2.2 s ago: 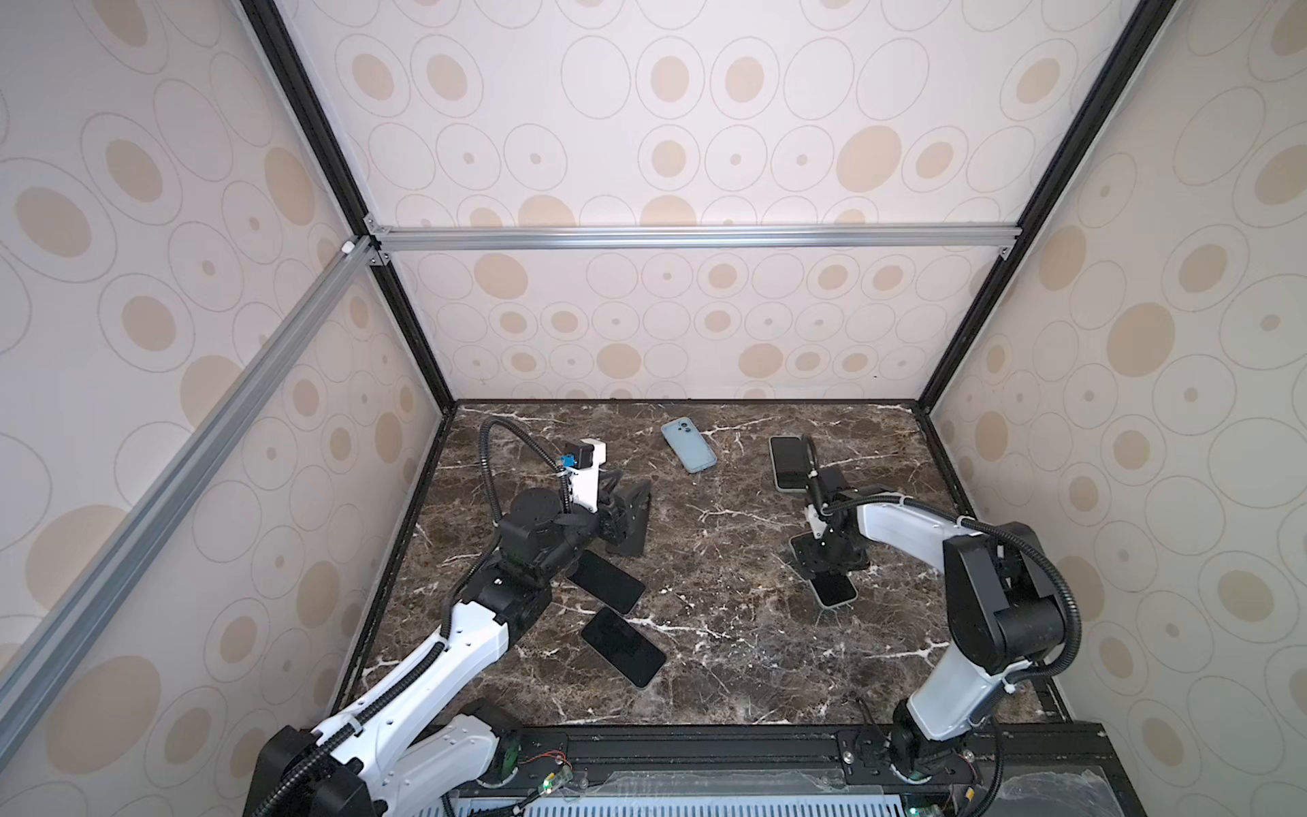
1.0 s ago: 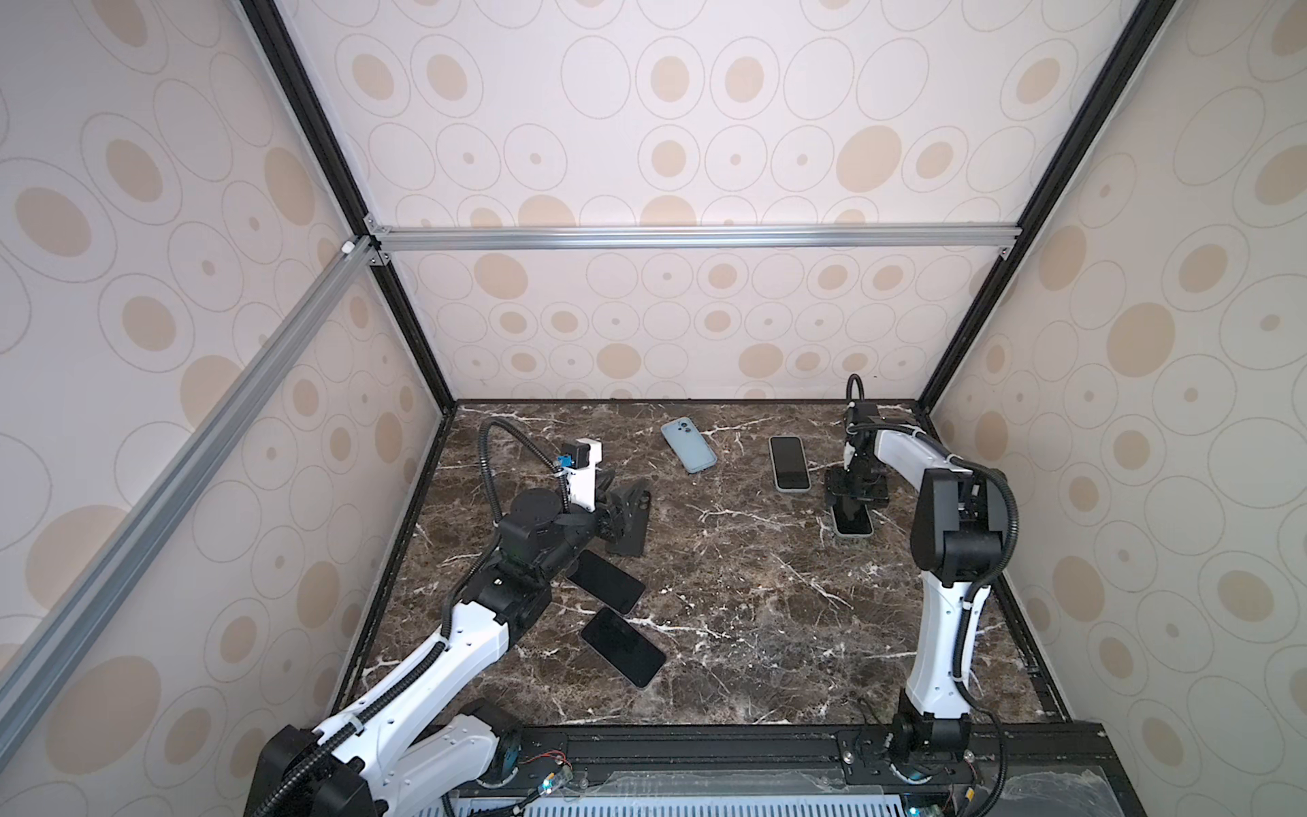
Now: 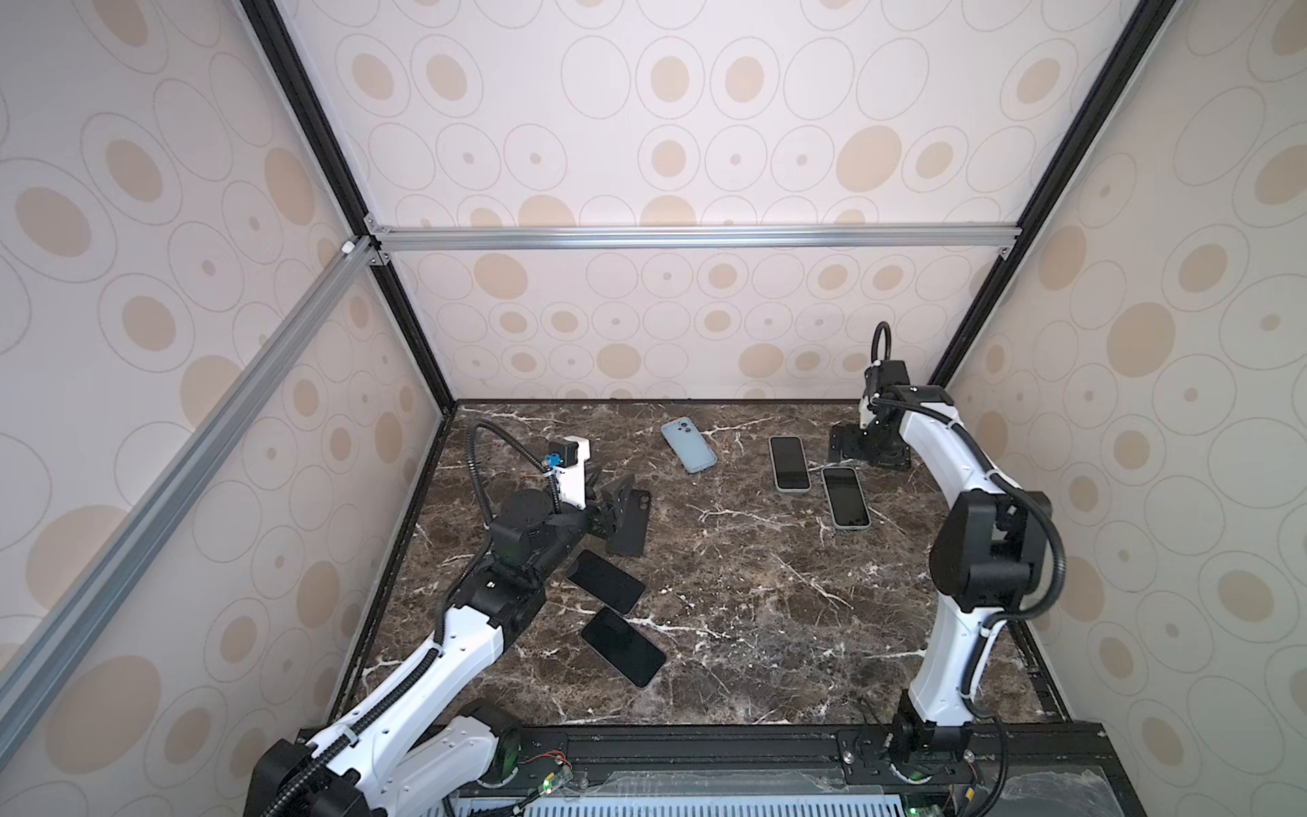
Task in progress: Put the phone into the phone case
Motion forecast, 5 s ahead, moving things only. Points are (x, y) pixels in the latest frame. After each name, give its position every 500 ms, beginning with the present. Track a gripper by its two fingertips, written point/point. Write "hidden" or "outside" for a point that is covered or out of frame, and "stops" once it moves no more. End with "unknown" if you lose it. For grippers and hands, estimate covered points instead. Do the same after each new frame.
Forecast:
black phone with purple edge: (623, 645) (623, 645) (623, 645) (623, 645) (623, 645) (625, 647) (643, 645) (679, 634) (715, 623) (714, 603) (713, 586)
robot's left gripper: (604, 467)/(631, 474) (592, 487)/(621, 489) (544, 514)/(582, 508) (522, 525)/(559, 513) (526, 525)/(562, 513) (529, 525)/(565, 514) (533, 525)/(567, 515) (547, 526)/(579, 518) (613, 524)/(643, 525) (653, 532)/(680, 536) (678, 549)/(700, 554)
robot's right gripper: (834, 456)/(881, 463) (715, 531)/(764, 518) (614, 647)/(656, 607) (603, 668)/(640, 625) (602, 676)/(636, 636) (607, 667)/(635, 636) (637, 671)/(665, 643) (675, 658)/(703, 634) (697, 638)/(726, 618) (699, 622)/(728, 601) (701, 601)/(731, 578)

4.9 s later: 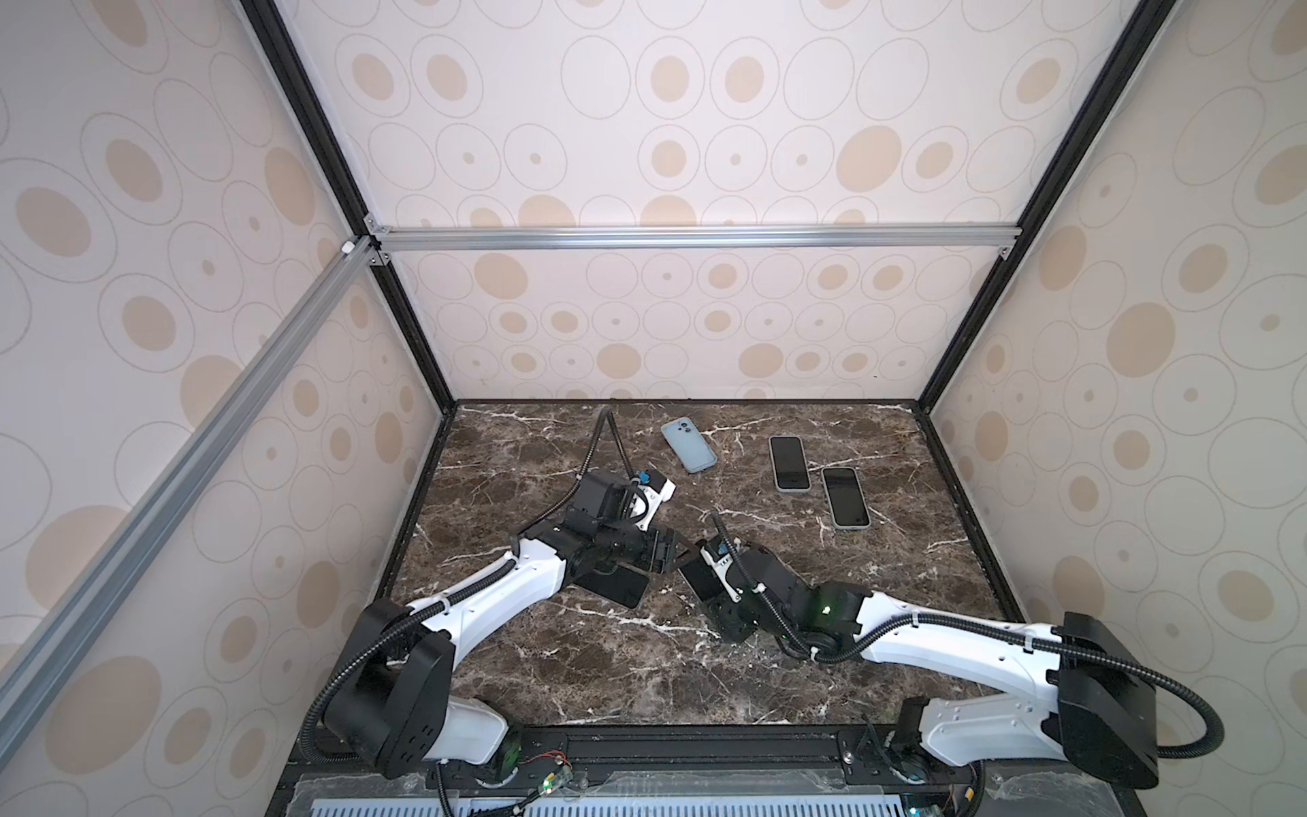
black phone with purple edge: (713, 586) (715, 586) (715, 582) (723, 500) (720, 474) (718, 488) (722, 493) (739, 492) (782, 485) (800, 494) (809, 498)
robot's left gripper: (676, 546)/(699, 552) (695, 564)/(704, 566) (706, 563)/(707, 563) (695, 492)/(696, 493) (682, 467)/(683, 469) (679, 481)/(679, 483) (673, 495)/(672, 497) (650, 445)/(667, 466) (626, 492)/(659, 498) (634, 531)/(659, 540) (649, 549)/(659, 553)
robot's right gripper: (701, 602)/(730, 579) (702, 603)/(731, 579) (697, 601)/(737, 569) (749, 527)/(784, 502) (772, 500)/(788, 470) (751, 517)/(755, 487) (747, 510)/(747, 506) (771, 485)/(773, 483) (800, 488)/(803, 487) (816, 498)/(819, 497) (826, 506)/(829, 505)

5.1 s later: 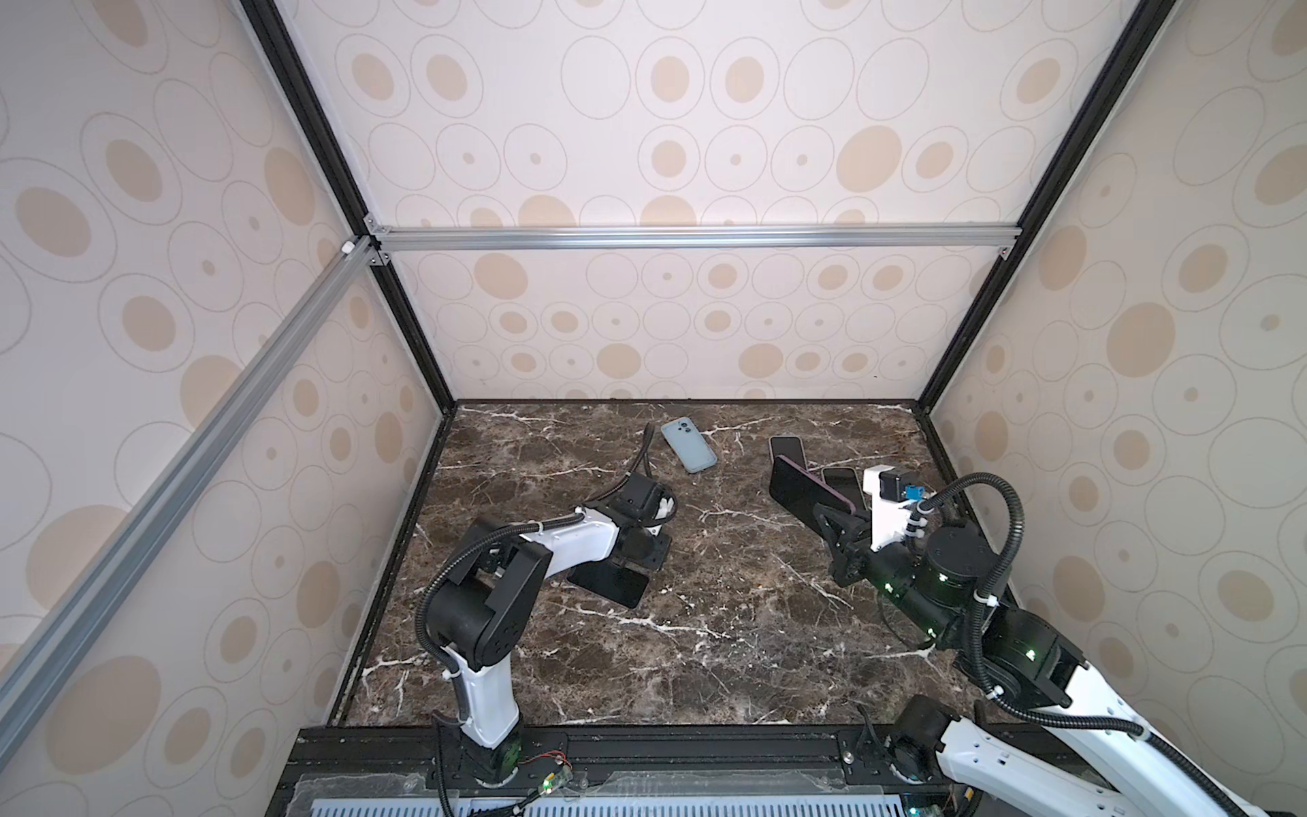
black phone case: (649, 539) (693, 537) (697, 535) (696, 535) (695, 541) (703, 564) (703, 566) (703, 566) (704, 564) (708, 558) (711, 552)
robot's left gripper: (654, 552)/(667, 556) (724, 556)/(742, 557) (693, 504)/(711, 506) (677, 497)/(691, 500) (655, 525)/(669, 527) (681, 573)/(697, 575) (705, 592)/(721, 593) (710, 596)/(726, 597) (710, 598)/(727, 599) (733, 582)/(749, 581) (740, 546)/(757, 546)

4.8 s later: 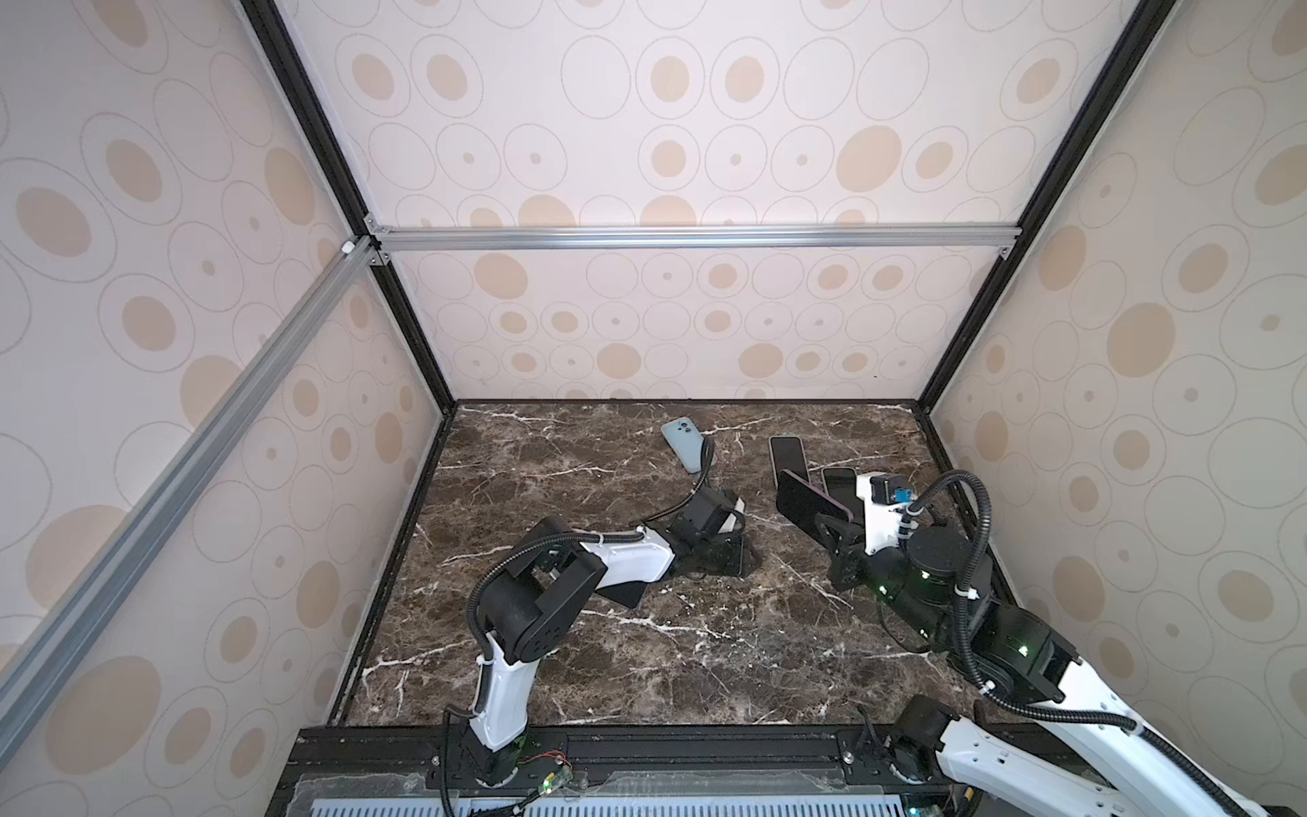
black phone with purple edge: (813, 511) (804, 512) (804, 513) (806, 513) (798, 527) (780, 550) (756, 569) (742, 576) (735, 578) stops
black phone case: (711, 554) (711, 550) (711, 550) (712, 551) (723, 571) (732, 586) stops
robot's left gripper: (747, 564)/(763, 563) (693, 522)/(710, 521) (662, 547)/(674, 547) (675, 552)/(680, 552) (692, 576)/(696, 576) (689, 594)/(699, 594) (685, 566)/(695, 567) (685, 577)/(695, 577) (692, 587)/(701, 587) stops
robot's right gripper: (826, 516)/(829, 515) (822, 516)/(825, 515) (808, 516)/(812, 515) (817, 515)/(820, 515) (814, 518)/(817, 517) (785, 549)/(788, 549) (753, 560)/(755, 560) (741, 570)/(743, 571) stops

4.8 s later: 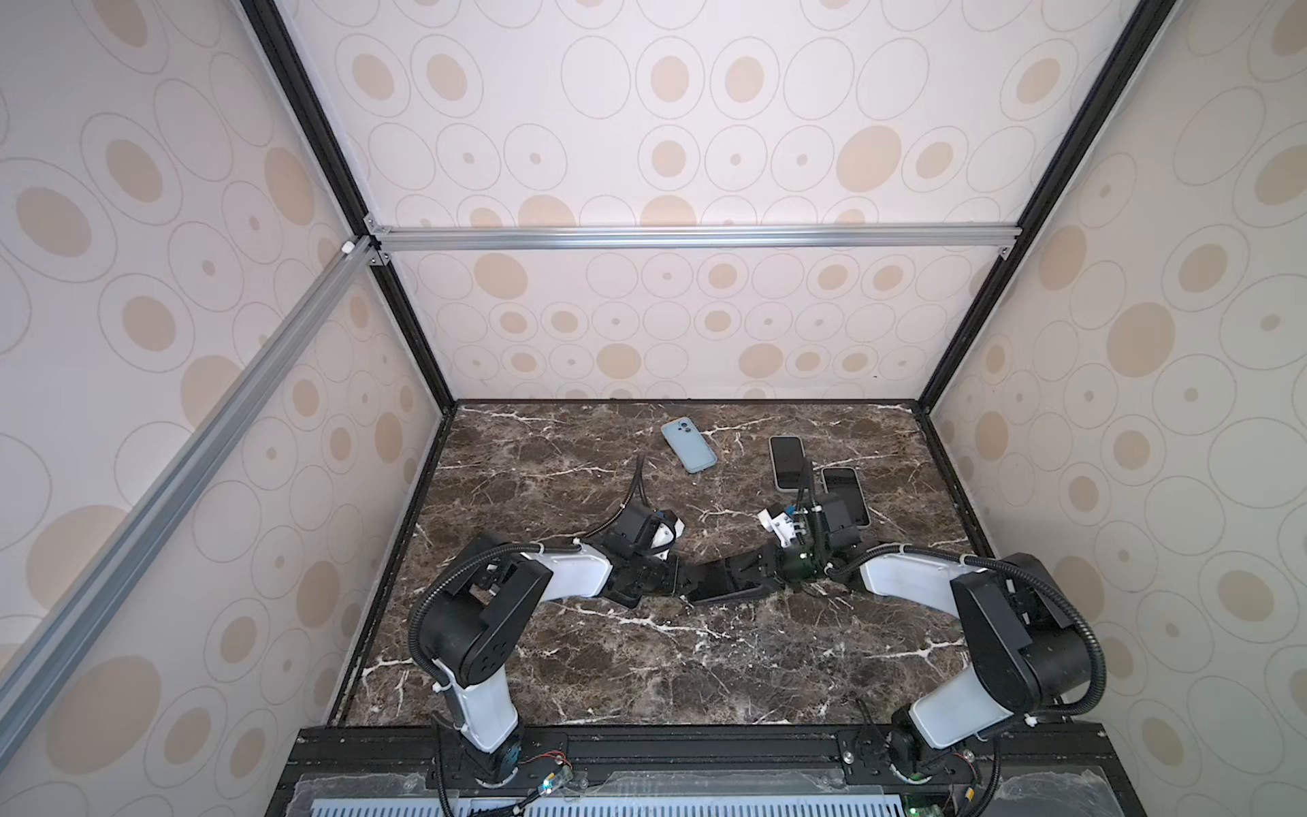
robot's right gripper: (733, 572)/(735, 573) (736, 573)/(738, 574) (743, 578)/(753, 582) (750, 581)/(768, 587) (758, 586)/(777, 590) (765, 592)/(771, 593) (766, 592)/(771, 593) (768, 590)/(781, 592) (770, 596)/(777, 597) stops

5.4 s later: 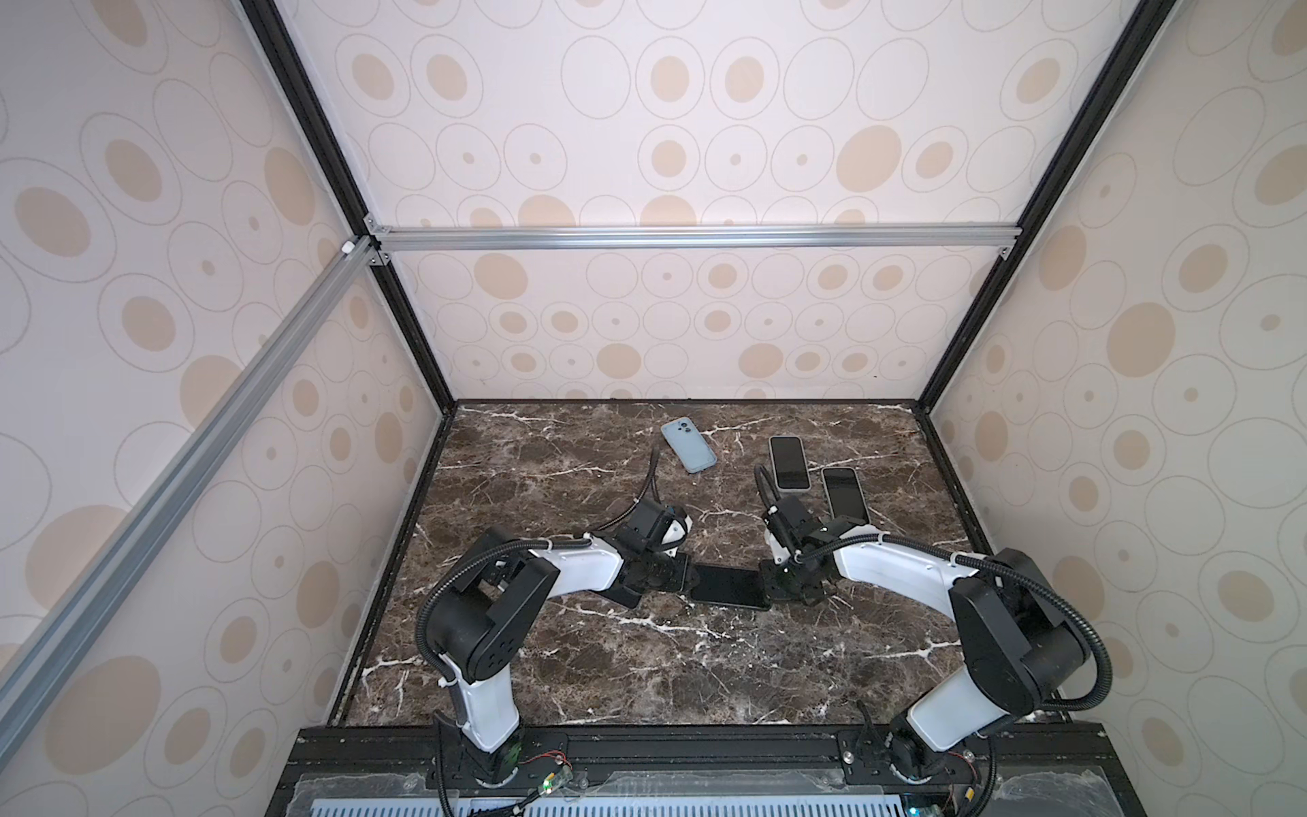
robot's left gripper: (695, 582)/(701, 582) (680, 548)/(690, 548) (687, 549)/(698, 549) (689, 557)/(702, 557) (690, 562)/(703, 561) (691, 569)/(703, 569) (694, 576)/(705, 576) stops
robot's right gripper: (764, 596)/(767, 596) (765, 559)/(778, 558) (774, 529)/(794, 528) (755, 545)/(785, 544) (756, 559)/(771, 561) (762, 570)/(770, 570) (767, 576)/(769, 576) (766, 576)/(768, 576) (762, 573)/(765, 573) (750, 563)/(753, 563) (758, 566)/(765, 566)

